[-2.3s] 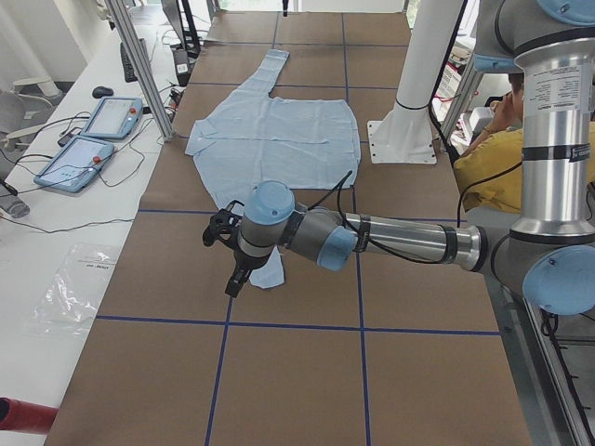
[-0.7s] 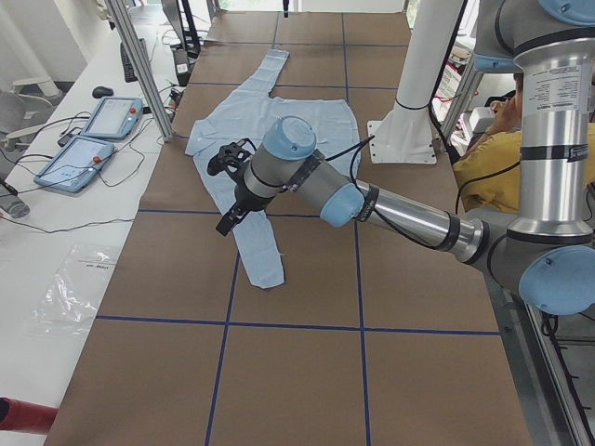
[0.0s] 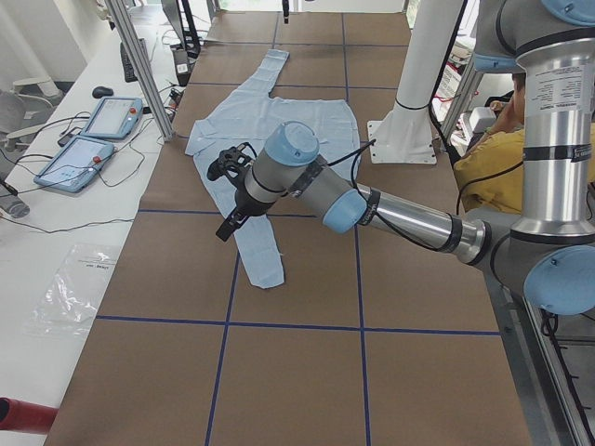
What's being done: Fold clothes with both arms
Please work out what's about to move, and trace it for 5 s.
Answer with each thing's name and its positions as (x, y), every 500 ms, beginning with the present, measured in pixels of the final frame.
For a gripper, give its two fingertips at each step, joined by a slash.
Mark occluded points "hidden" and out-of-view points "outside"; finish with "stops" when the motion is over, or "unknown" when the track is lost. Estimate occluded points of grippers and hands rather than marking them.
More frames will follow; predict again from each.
robot's left gripper: (222, 237)/(245, 214) (227, 264)/(247, 238) (225, 281)/(244, 253) (226, 274)/(245, 247) (229, 275)/(245, 247) (230, 275)/(245, 247) (229, 274)/(245, 246) (229, 273)/(245, 245) (229, 272)/(245, 244) stops
robot's right gripper: (288, 24)/(287, 18) (286, 31)/(284, 25) (284, 40)/(285, 32) (281, 48)/(286, 42) (283, 54)/(289, 48) (285, 56)/(290, 50) (287, 57)/(291, 52) (288, 55)/(289, 54) (285, 53)/(285, 53) (275, 62)/(276, 62) (264, 92)/(265, 92)

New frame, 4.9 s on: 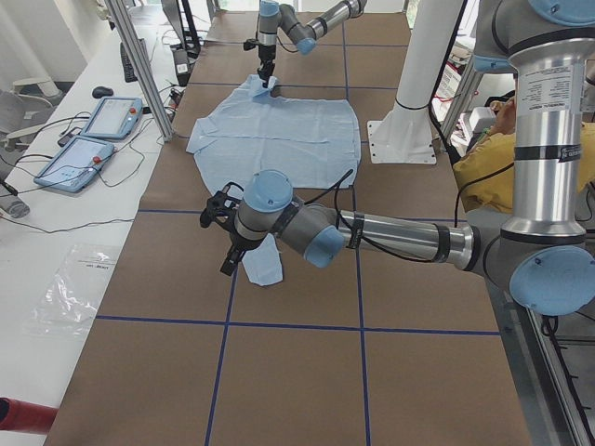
robot's left gripper: (228, 268)/(245, 240) (228, 268)/(245, 240) (228, 268)/(244, 240) (229, 269)/(245, 241) (239, 275)/(252, 247) (249, 289)/(258, 262) (256, 289)/(263, 264) (259, 287)/(264, 264) (264, 289)/(268, 269) (264, 287)/(268, 274) (262, 255)/(262, 255)
robot's right gripper: (266, 89)/(266, 88) (256, 115)/(257, 114) (252, 125)/(253, 125) (250, 133)/(253, 132) (248, 137)/(259, 132) (248, 124)/(261, 119) (251, 107)/(264, 102) (252, 104)/(264, 99) (253, 104)/(265, 99) (253, 104)/(265, 99) (256, 99)/(268, 95)

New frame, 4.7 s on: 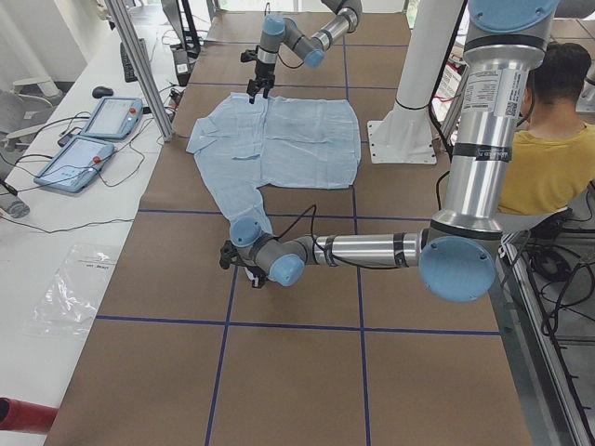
robot's left gripper: (265, 279)/(266, 275) (256, 236)/(256, 236) (255, 165)/(255, 165) (263, 115)/(263, 115) (271, 104)/(271, 103) (275, 102)/(272, 85) (276, 118)/(275, 97) (264, 138)/(266, 117) stops
robot's right gripper: (253, 103)/(266, 98) (256, 97)/(268, 92) (258, 84)/(269, 79) (260, 74)/(270, 68) (263, 72)/(273, 67) (266, 76)/(276, 70) (294, 97)/(304, 91) (327, 107)/(337, 100) (335, 105)/(344, 98) (339, 104)/(346, 99) (342, 104)/(346, 101)

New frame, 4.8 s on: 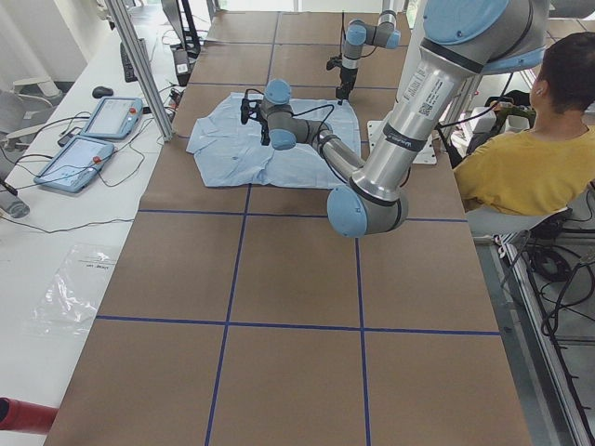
light blue shirt: (274, 141) (274, 141) (274, 140) (274, 140) (274, 140) (274, 140) (273, 139) (271, 136) (268, 134) (261, 135) (252, 137)
robot's left gripper: (263, 142)/(264, 121) (263, 141)/(264, 120) (275, 151)/(275, 130) (316, 176)/(314, 156) (342, 183)/(338, 166) (348, 185)/(345, 172) (347, 179)/(347, 179) (350, 172)/(350, 172) (354, 145)/(354, 145) (320, 125)/(320, 125) (271, 139)/(271, 139)
robot's right gripper: (341, 105)/(346, 100) (344, 102)/(344, 102) (343, 96)/(343, 96) (341, 94)/(341, 94) (340, 94)/(340, 94) (340, 94)/(340, 94) (340, 94)/(340, 94) (340, 94)/(340, 94) (342, 81)/(342, 81) (327, 63)/(327, 63) (301, 65)/(301, 65)

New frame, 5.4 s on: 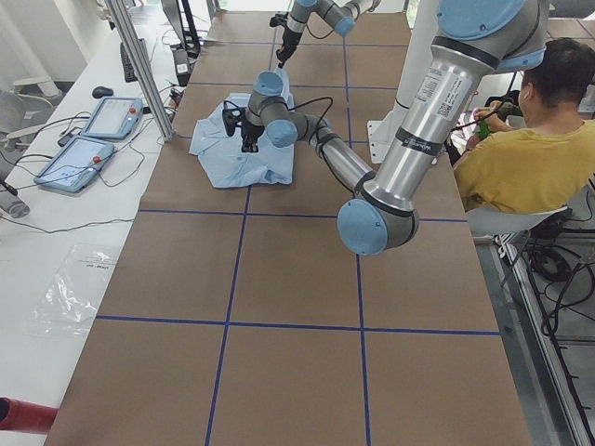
robot's left gripper: (245, 151)/(245, 151) (220, 164)/(220, 163) (206, 169)/(206, 169) (202, 175)/(202, 175) (203, 176)/(203, 176) (203, 177)/(203, 176) (203, 182)/(201, 167) (199, 180)/(196, 160) stops
robot's right gripper: (282, 68)/(282, 68) (258, 76)/(258, 76) (244, 88)/(244, 88) (240, 93)/(240, 93) (240, 94)/(240, 94) (240, 94)/(240, 94) (234, 93)/(242, 87) (256, 86)/(266, 80) (276, 93)/(288, 88) (278, 97)/(290, 93) (281, 99)/(287, 97)

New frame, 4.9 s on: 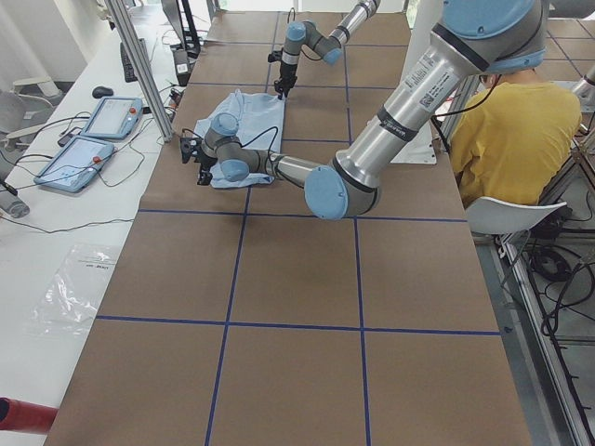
light blue shirt: (241, 140) (241, 140) (263, 132) (288, 122) (303, 117) (306, 118) (308, 118) (307, 119) (299, 126) (285, 132) (272, 139)
robot's left gripper: (200, 183)/(197, 163) (200, 183)/(197, 163) (200, 175)/(198, 155) (210, 161)/(209, 139) (238, 149)/(234, 126) (277, 153)/(269, 133) (296, 161)/(288, 145) (290, 160)/(286, 153) (257, 163)/(257, 162) (205, 159)/(205, 159) (192, 151)/(192, 150)
robot's right gripper: (280, 99)/(287, 96) (285, 98)/(285, 98) (308, 85)/(308, 85) (349, 85)/(349, 85) (380, 91)/(383, 87) (336, 83)/(348, 77) (296, 75)/(308, 72) (292, 75)/(304, 72) stops

